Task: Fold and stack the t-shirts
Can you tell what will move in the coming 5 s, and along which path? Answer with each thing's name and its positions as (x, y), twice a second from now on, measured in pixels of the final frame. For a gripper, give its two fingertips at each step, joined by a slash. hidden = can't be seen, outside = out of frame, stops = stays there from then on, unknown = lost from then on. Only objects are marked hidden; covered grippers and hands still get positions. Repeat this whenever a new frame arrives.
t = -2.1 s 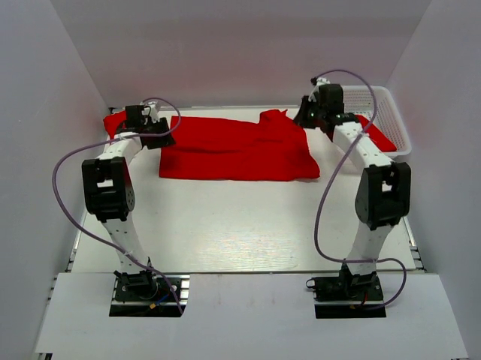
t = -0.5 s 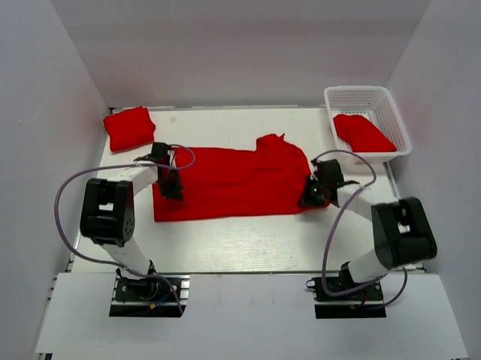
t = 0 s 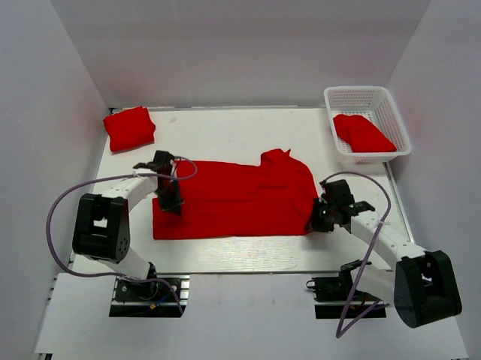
red t-shirt: (240, 199) (240, 199) (240, 199) (240, 199) (240, 199) (240, 199) (240, 199) (240, 198) (241, 195) (242, 187) (244, 192)
robot's left gripper: (181, 213)/(181, 213) (173, 145)/(191, 141) (164, 160)/(180, 155) (164, 167)/(180, 162) (162, 167)/(178, 163) (161, 168)/(176, 164) (166, 162)/(169, 161) (168, 160)/(168, 160) (167, 159)/(167, 159) (164, 146)/(164, 146) (158, 151)/(158, 151)
robot's right gripper: (305, 227)/(305, 227) (294, 142)/(311, 143) (301, 157)/(316, 159) (297, 165)/(310, 167) (301, 169)/(304, 170) (302, 169)/(302, 169) (302, 169)/(302, 169) (301, 169)/(301, 169) (302, 161)/(302, 161) (307, 156)/(307, 156) (314, 163)/(314, 163)

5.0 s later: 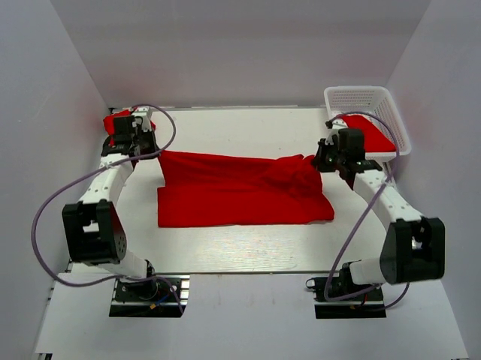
red t-shirt: (243, 191) (245, 203) (245, 206) (245, 206) (245, 206) (245, 206) (245, 206) (247, 208) stops
robot's left gripper: (159, 150)/(159, 150) (156, 173)/(156, 173) (156, 198)/(156, 198) (145, 206)/(163, 198) (156, 165)/(172, 160) (161, 174)/(177, 169) (162, 174)/(178, 170) (165, 176)/(180, 173) (166, 181)/(181, 179) stops
robot's right gripper: (313, 162)/(313, 162) (314, 188)/(314, 188) (315, 204)/(315, 204) (308, 199)/(326, 202) (297, 176)/(316, 178) (292, 188)/(294, 188) (297, 202)/(297, 202) (291, 209)/(308, 211) (281, 194)/(296, 194) (287, 194)/(287, 194) (294, 233)/(302, 233)

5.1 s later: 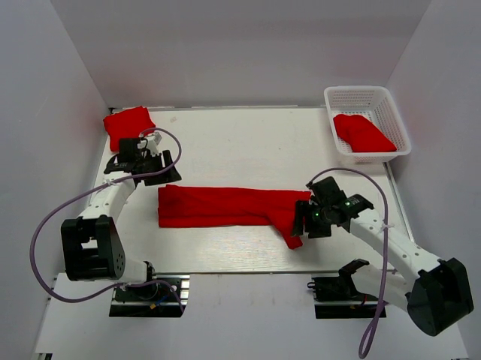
red t-shirt: (249, 209) (249, 209) (248, 209) (245, 206) (236, 196) (234, 193) (234, 193) (234, 193) (234, 193) (246, 193) (253, 191)
robot's left gripper: (166, 180)/(181, 178) (185, 181)/(185, 181) (192, 192)/(192, 192) (194, 203)/(194, 203) (200, 213)/(200, 213) (235, 238)/(235, 238) (240, 191)/(240, 191) (204, 219)/(204, 219) (207, 227)/(207, 227) (245, 237)/(245, 237) (245, 237)/(245, 237)
robot's right gripper: (291, 234)/(308, 236) (297, 190)/(297, 190) (298, 210)/(298, 210) (289, 207)/(289, 207) (276, 170)/(276, 170) (259, 149)/(259, 149) (267, 106)/(267, 106) (264, 157)/(264, 157) (254, 156)/(254, 156) (246, 150)/(246, 150) (251, 151)/(251, 151)

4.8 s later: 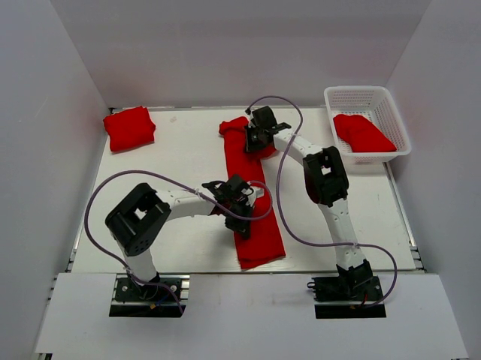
robot's left gripper: (248, 238)/(248, 238) (239, 233)/(239, 233) (236, 233)/(236, 233) (223, 225)/(232, 227) (206, 190)/(228, 191) (200, 227)/(219, 226) (204, 248)/(220, 245) (206, 248)/(221, 244) (211, 248)/(221, 245) (217, 248)/(217, 248) (217, 252)/(217, 252)
robot's right gripper: (245, 151)/(245, 151) (260, 149)/(260, 149) (257, 148)/(257, 148) (248, 142)/(261, 141) (270, 132)/(291, 128) (270, 219)/(287, 218) (259, 247)/(273, 247) (250, 250)/(263, 251) (248, 251)/(259, 253) (255, 253)/(256, 253) (260, 251)/(260, 251)

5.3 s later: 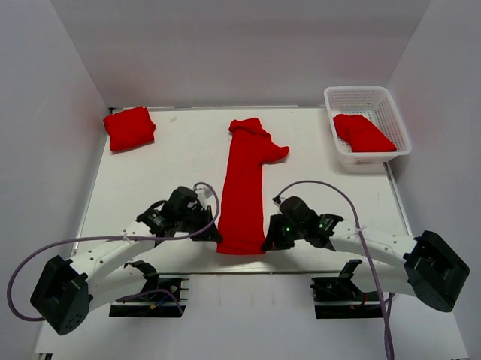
red t-shirt: (246, 184) (249, 165) (250, 163) (250, 161) (250, 158) (250, 158) (250, 158) (250, 158) (250, 158) (250, 159) (246, 169)
robot's left gripper: (222, 239)/(222, 239) (228, 195)/(228, 195) (228, 172)/(228, 172) (227, 170)/(227, 170) (228, 165)/(231, 165) (224, 138)/(233, 136) (227, 174)/(227, 174) (233, 177)/(233, 177) (238, 191)/(238, 191) (238, 191)/(238, 191) (233, 204)/(233, 204)
robot's right gripper: (262, 248)/(262, 248) (260, 196)/(260, 196) (269, 174)/(269, 174) (263, 171)/(263, 171) (262, 163)/(264, 163) (264, 142)/(270, 144) (254, 170)/(254, 170) (249, 174)/(249, 174) (245, 165)/(245, 165) (257, 136)/(257, 136) (265, 173)/(265, 173)

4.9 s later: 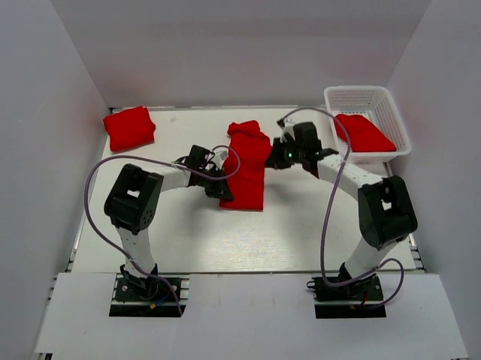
red t-shirt: (247, 165) (242, 187) (239, 198) (238, 199) (238, 200) (238, 200) (238, 199) (238, 196) (239, 186) (239, 180) (239, 178)
robot's left gripper: (233, 200)/(233, 200) (229, 229)/(229, 229) (228, 239)/(228, 239) (223, 216)/(235, 218) (210, 242)/(224, 242) (214, 248)/(223, 248) (220, 248)/(220, 248) (218, 242)/(218, 242) (222, 186)/(222, 186) (220, 167)/(220, 167) (214, 163)/(226, 161)
robot's right gripper: (265, 164)/(265, 164) (261, 212)/(261, 212) (249, 233)/(249, 233) (246, 228)/(255, 224) (256, 249)/(268, 245) (251, 249)/(260, 246) (256, 249)/(256, 249) (257, 243)/(257, 243) (249, 190)/(249, 190) (254, 167)/(254, 167) (246, 155)/(248, 155)

